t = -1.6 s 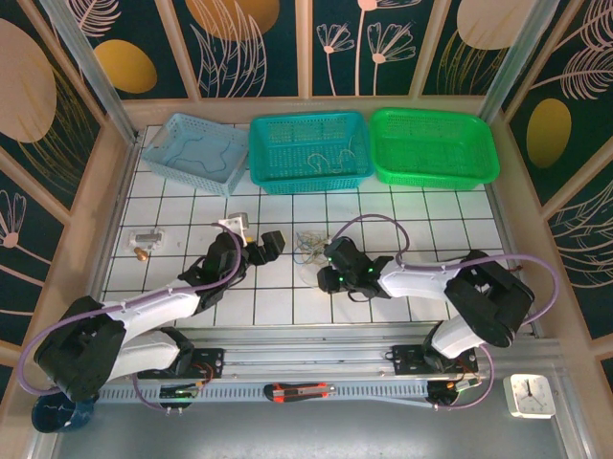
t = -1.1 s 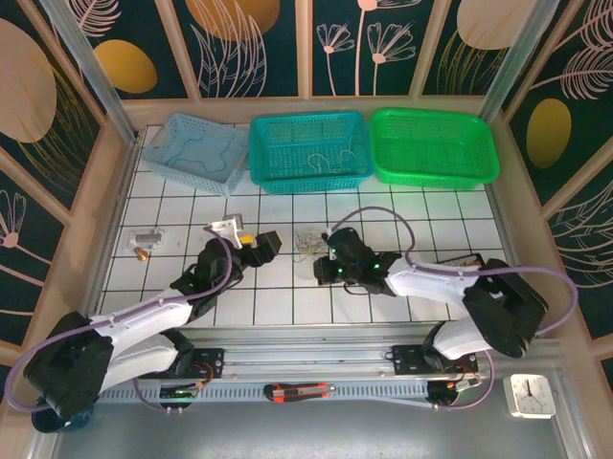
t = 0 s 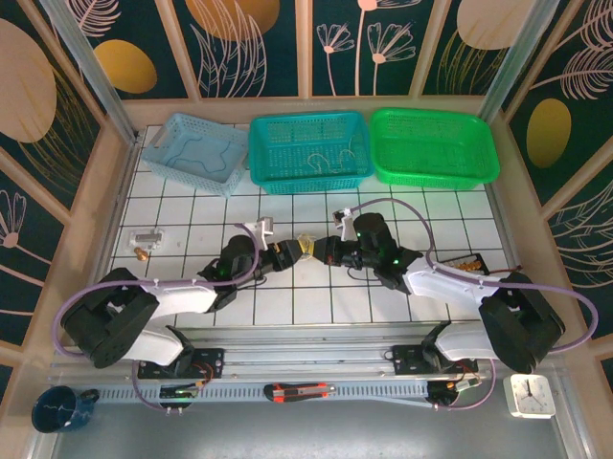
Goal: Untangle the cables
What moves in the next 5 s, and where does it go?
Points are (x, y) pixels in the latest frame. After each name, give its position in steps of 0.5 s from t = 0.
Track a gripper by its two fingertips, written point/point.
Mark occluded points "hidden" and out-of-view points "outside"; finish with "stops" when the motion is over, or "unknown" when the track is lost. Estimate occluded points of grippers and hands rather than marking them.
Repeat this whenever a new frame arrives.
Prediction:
white cable: (306, 246) (306, 244) (306, 243) (305, 240) (303, 232) (303, 230) (303, 228) (309, 194) (317, 152) (302, 115) (306, 129)
white cable: (307, 254) (308, 255) (308, 255) (308, 259) (306, 260) (307, 256) (307, 255) (309, 258) (312, 262) stops
yellow cable: (308, 250) (309, 250) (309, 251) (309, 256) (307, 259) (309, 255) (310, 254) (311, 257) stops
blue cable: (306, 250) (307, 250) (307, 251) (307, 256) (305, 258) (307, 254) (308, 254) (309, 257) (312, 260) (312, 264) (315, 264)
yellow cable: (308, 251) (309, 252) (309, 253) (309, 258) (307, 260) (309, 257) (310, 256) (311, 260) (313, 264) stops
robot's left gripper: (293, 247)/(303, 245) (298, 242)/(298, 242) (298, 238)/(298, 238) (300, 235)/(300, 235) (300, 212)/(300, 212) (300, 210)/(300, 210) (301, 207)/(301, 207) (303, 200)/(303, 200) (298, 134)/(298, 134) (285, 62)/(285, 62) (299, 85)/(299, 85)
robot's right gripper: (311, 249)/(311, 249) (315, 253)/(315, 253) (322, 246)/(336, 248) (309, 242)/(326, 244) (316, 247)/(331, 250) (330, 234)/(347, 237) (313, 249)/(329, 244) (303, 230)/(311, 229) (311, 245)/(317, 245) (308, 252)/(318, 253) (301, 237)/(318, 237)

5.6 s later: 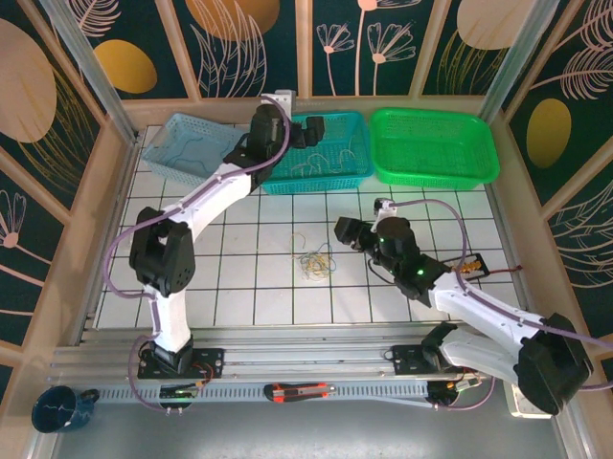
white cable: (313, 266) (313, 266) (313, 266) (313, 266) (312, 264) (310, 260) (307, 256) (304, 253) (301, 251) stops
yellow cable: (307, 255) (307, 255) (307, 255) (309, 255) (309, 253) (308, 248) (307, 243) (298, 222) (324, 177) (397, 128) (406, 149)
blue cable: (318, 261) (318, 261) (318, 261) (317, 261) (316, 260) (313, 256) (310, 253) (306, 251) stops
yellow cable: (315, 266) (315, 266) (315, 266) (315, 266) (314, 264) (312, 260) (309, 256) (306, 253) stops
robot's left gripper: (283, 118)/(315, 119) (260, 138)/(293, 138) (248, 217)/(272, 208) (243, 228)/(265, 217) (246, 231)/(269, 223) (267, 232)/(283, 230) (284, 233)/(302, 236) (300, 233)/(305, 234) (297, 242)/(302, 243) (292, 222)/(316, 227) (294, 210)/(317, 212)
robot's right gripper: (339, 221)/(358, 225) (323, 226)/(342, 225) (302, 233)/(319, 227) (297, 238)/(306, 234) (300, 224)/(300, 224) (305, 222)/(305, 222) (302, 217)/(302, 217) (301, 203)/(301, 203) (321, 153)/(321, 153) (420, 123)/(420, 123) (418, 135)/(427, 148)

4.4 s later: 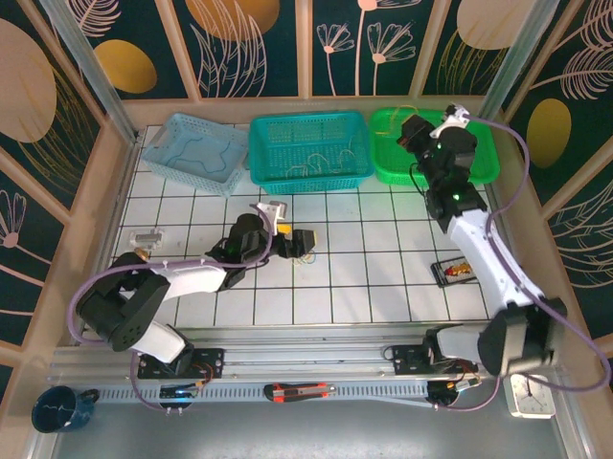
yellow cable: (395, 124) (404, 145) (414, 165) (418, 172) stops
green plastic basket: (433, 147) (435, 155) (436, 163) (437, 166) (438, 164) (439, 164) stops
robot's left gripper: (291, 228)/(314, 234) (294, 210)/(317, 213) (294, 207)/(317, 210) (292, 207)/(316, 209) (288, 204)/(312, 206) (284, 204)/(309, 205) (278, 208)/(303, 208) (244, 221)/(267, 211) (231, 221)/(253, 209) (232, 222)/(253, 210) (234, 222)/(256, 214)
robot's right gripper: (410, 118)/(410, 118) (425, 131)/(428, 135) (427, 146)/(436, 161) (429, 140)/(438, 154) (363, 165)/(375, 175) (359, 169)/(375, 179) (349, 161)/(364, 168) (305, 209)/(320, 208) (279, 226)/(295, 219) (279, 229)/(293, 222) (286, 214)/(286, 214)

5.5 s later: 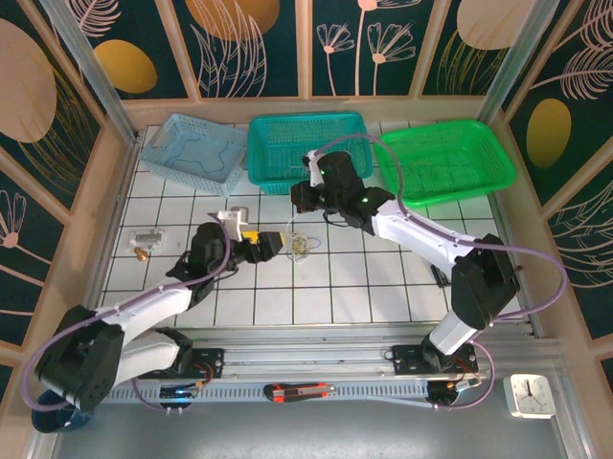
white cable: (296, 239) (294, 235) (288, 223) (294, 201) (307, 172) (323, 143) (335, 132) (344, 135) (356, 139) stops
blue cable: (302, 246) (300, 248) (295, 255) (291, 263) (290, 267) (290, 267) (291, 267) stops
yellow cable: (300, 247) (298, 248) (293, 253) (289, 260) stops
robot's left gripper: (258, 234)/(281, 234) (281, 225)/(304, 230) (293, 231)/(301, 233) (291, 239)/(297, 240) (289, 244)/(295, 245) (289, 247)/(295, 248) (290, 249)/(292, 249) (287, 250)/(295, 250) stops
robot's right gripper: (292, 193)/(292, 193) (291, 189)/(291, 189) (287, 158)/(287, 158) (309, 103)/(309, 103) (349, 34)/(349, 34) outside outside outside outside outside outside

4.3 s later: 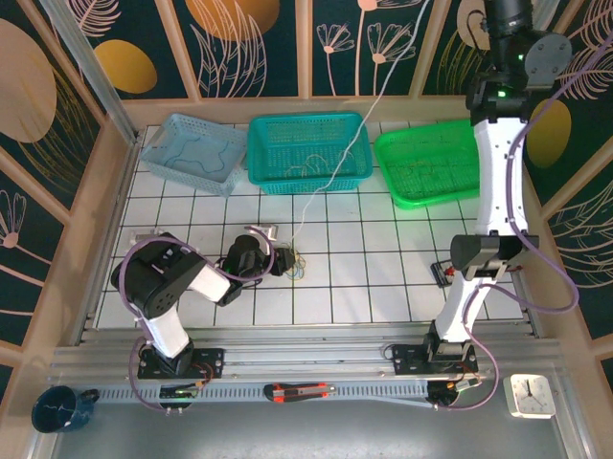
white cable: (357, 136) (353, 138) (349, 140) (348, 131) (352, 106) (323, 130) (314, 150) (312, 157) (309, 161) stops
robot's left gripper: (289, 252)/(295, 253) (289, 253)/(296, 253) (278, 240)/(300, 242) (265, 228)/(286, 225) (261, 230)/(283, 227) (260, 235)/(282, 231) (257, 235)/(279, 231) (255, 238)/(277, 233) (258, 209)/(283, 203) (241, 215)/(266, 206) (245, 238)/(268, 230)
robot's right gripper: outside outside outside outside outside (339, 14)/(339, 14) (322, 77)/(322, 77) (307, 125)/(325, 128) (320, 139)/(335, 140) (302, 232)/(314, 230) (292, 244)/(303, 239)

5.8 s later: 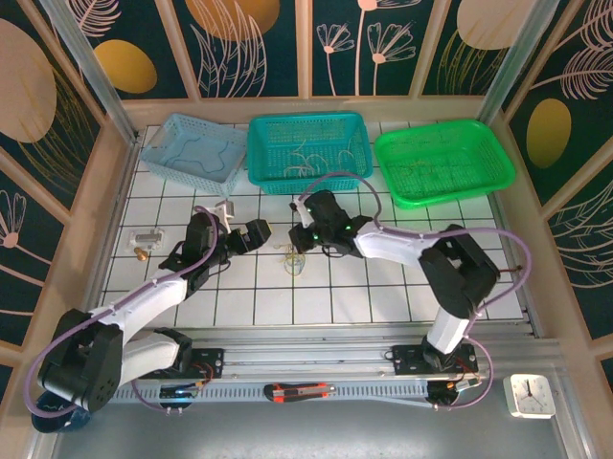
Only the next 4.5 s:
blue cable: (295, 261) (296, 255) (299, 254) (302, 253) (304, 251) (299, 246) (295, 247) (290, 238) (295, 208) (316, 170)
yellow cable: (291, 260) (294, 261) (299, 259) (304, 258) (307, 255) (300, 249) (295, 249) (290, 253) (288, 256) (293, 250)
robot's left gripper: (244, 235)/(267, 226) (246, 241)/(267, 234) (262, 242)/(278, 239) (282, 231)/(297, 233) (293, 234)/(308, 237) (262, 241)/(285, 242) (269, 235)/(292, 239) (292, 230)/(303, 232) (289, 244)/(296, 245) (289, 242)/(296, 243)
robot's right gripper: (293, 236)/(293, 236) (300, 225)/(300, 225) (302, 227)/(302, 227) (297, 217)/(297, 217) (294, 205)/(294, 205) (296, 207)/(296, 207) (294, 212)/(294, 212) (287, 204)/(287, 204) (310, 137)/(310, 137) (340, 112)/(340, 112)

